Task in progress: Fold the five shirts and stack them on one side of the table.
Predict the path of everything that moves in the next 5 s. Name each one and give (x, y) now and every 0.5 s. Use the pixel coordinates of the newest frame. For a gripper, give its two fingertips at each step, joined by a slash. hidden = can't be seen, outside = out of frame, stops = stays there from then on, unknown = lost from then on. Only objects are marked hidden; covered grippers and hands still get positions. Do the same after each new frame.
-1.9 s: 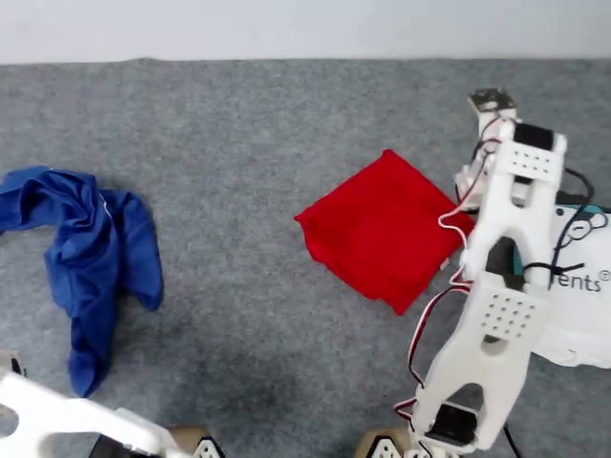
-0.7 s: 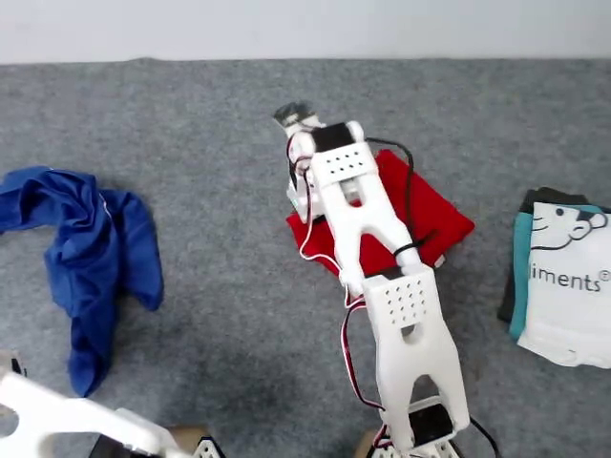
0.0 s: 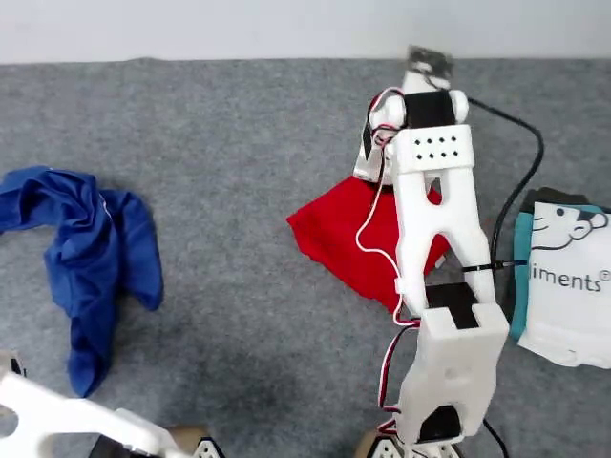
red folded shirt: (381, 231) (381, 231) (380, 228) (379, 225) (399, 222) (458, 222) (530, 229) (571, 245) (571, 264) stops
right gripper: (387, 160)/(428, 174) (393, 186)/(430, 210) (401, 190)/(427, 208) (408, 194)/(425, 205) (430, 186)/(441, 193) (485, 177)/(496, 183) (558, 195)/(567, 201) (601, 205)/(609, 212) outside outside outside

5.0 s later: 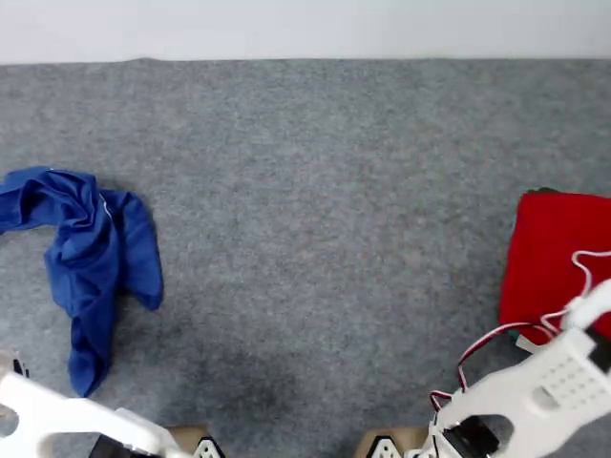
blue printed shirt: (87, 254) (87, 254) (87, 254) (87, 254) (87, 254) (87, 254) (87, 254) (87, 254) (87, 254) (88, 251) (96, 237)
left gripper: outside outside outside outside outside outside outside outside (67, 320)/(31, 313) (87, 309)/(61, 300) (91, 242)/(71, 235)
right gripper: outside outside (554, 224)/(565, 231) (566, 208)/(577, 215) (558, 251)/(569, 257) outside outside outside (499, 247)/(512, 251) (493, 262)/(507, 265) (496, 262)/(509, 266)

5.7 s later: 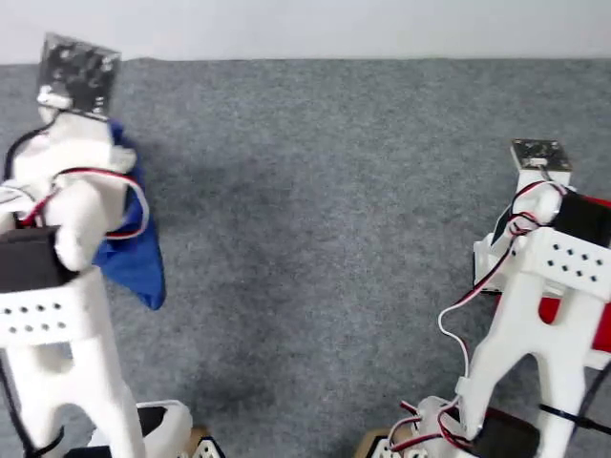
blue printed shirt: (107, 218) (214, 215) (263, 227) (234, 232) (208, 249) (183, 266) (167, 277) (167, 277) (168, 277) (166, 248) (161, 200)
left gripper: (97, 148)/(84, 145) (239, 109)/(225, 100) (240, 121)/(227, 113) (155, 171)/(142, 165) (107, 228)/(95, 223) (59, 285)/(49, 282) (31, 320)/(21, 317) (31, 320)/(21, 317) (31, 320)/(21, 317) outside outside
right gripper: (500, 263)/(514, 267) (492, 273)/(506, 276) (467, 275)/(481, 276) (411, 271)/(428, 265) (332, 276)/(351, 260) (253, 281)/(275, 256) (200, 287)/(223, 258) (196, 283)/(210, 267) (201, 271)/(211, 261) (237, 212)/(248, 203) (291, 124)/(302, 115)

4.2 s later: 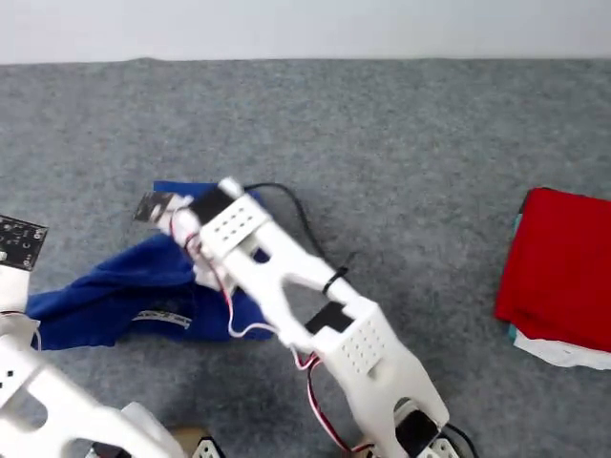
blue printed shirt: (169, 277) (164, 229) (168, 194) (204, 207) (241, 221) (248, 231) (237, 227) (229, 191) (245, 233) (252, 268) (227, 271)
left gripper: (31, 320)/(21, 317) outside outside outside (40, 198)/(27, 191) (62, 190)/(48, 181) (55, 143)/(38, 134) outside outside (31, 176)/(14, 171) (95, 119)/(80, 103)
right gripper: (205, 265)/(215, 256) (259, 177)/(269, 168) (310, 107)/(321, 97) (352, 107)/(363, 96) (393, 107)/(405, 95) (382, 125)/(393, 114) (388, 132)/(399, 120) (500, 164)/(523, 139) (515, 202)/(539, 179) (514, 229)/(536, 209) (454, 212)/(467, 201)

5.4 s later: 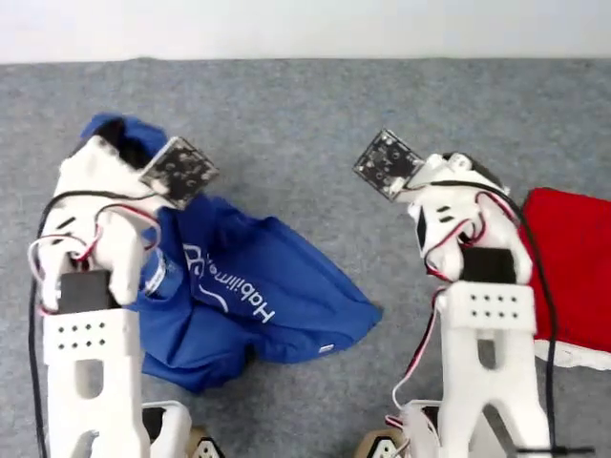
blue printed shirt: (227, 279) (225, 289) (219, 290) (218, 291) (217, 291) (217, 289) (217, 289) (216, 290) (216, 291) (216, 284) (216, 276)
left gripper: (131, 136)/(119, 120) (84, 265)/(73, 258) (92, 307)/(80, 299) (97, 319)/(84, 310) (96, 317)/(83, 308) (92, 310)/(79, 300) (90, 307)/(76, 296) (90, 307)/(76, 296) (90, 307)/(76, 296) (79, 296)/(66, 284) (66, 282)/(52, 269)
right gripper: (430, 198)/(443, 187) (315, 181)/(339, 162) (226, 204)/(254, 180) (203, 217)/(230, 195) (210, 217)/(227, 202) (228, 206)/(238, 196) (232, 207)/(243, 198) (226, 219)/(237, 209) (220, 230)/(231, 221) (223, 209)/(234, 199) (230, 181)/(242, 170)

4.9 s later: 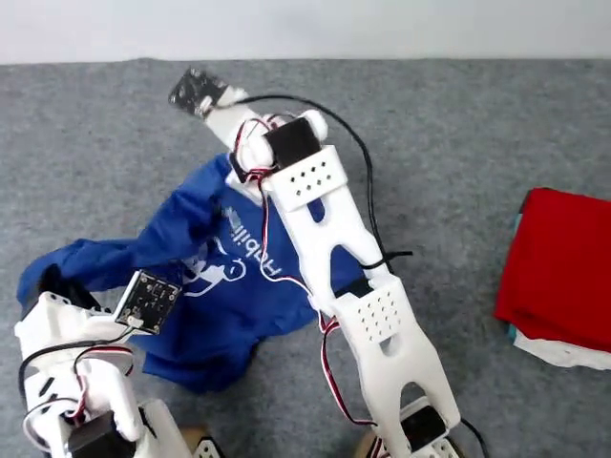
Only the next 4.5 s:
blue printed shirt: (216, 274) (215, 284) (214, 286) (210, 248) (223, 216) (242, 209) (260, 196) (269, 232) (270, 231) (266, 206)
left gripper: (65, 281)/(52, 267) (70, 286)/(55, 275) (70, 286)/(55, 275) (30, 242)/(11, 227) (25, 202)/(4, 186) (34, 154)/(18, 138) (2, 124)/(0, 143) (82, 115)/(70, 112) (131, 96)/(116, 86) (157, 73)/(144, 63)
right gripper: (229, 174)/(240, 164) (235, 208)/(252, 193) (218, 219)/(228, 210) (278, 131)/(290, 121) (361, 84)/(373, 72) (441, 108)/(459, 95) (535, 149)/(565, 149) (472, 160)/(490, 152) (426, 144)/(438, 133) (390, 111)/(402, 101)

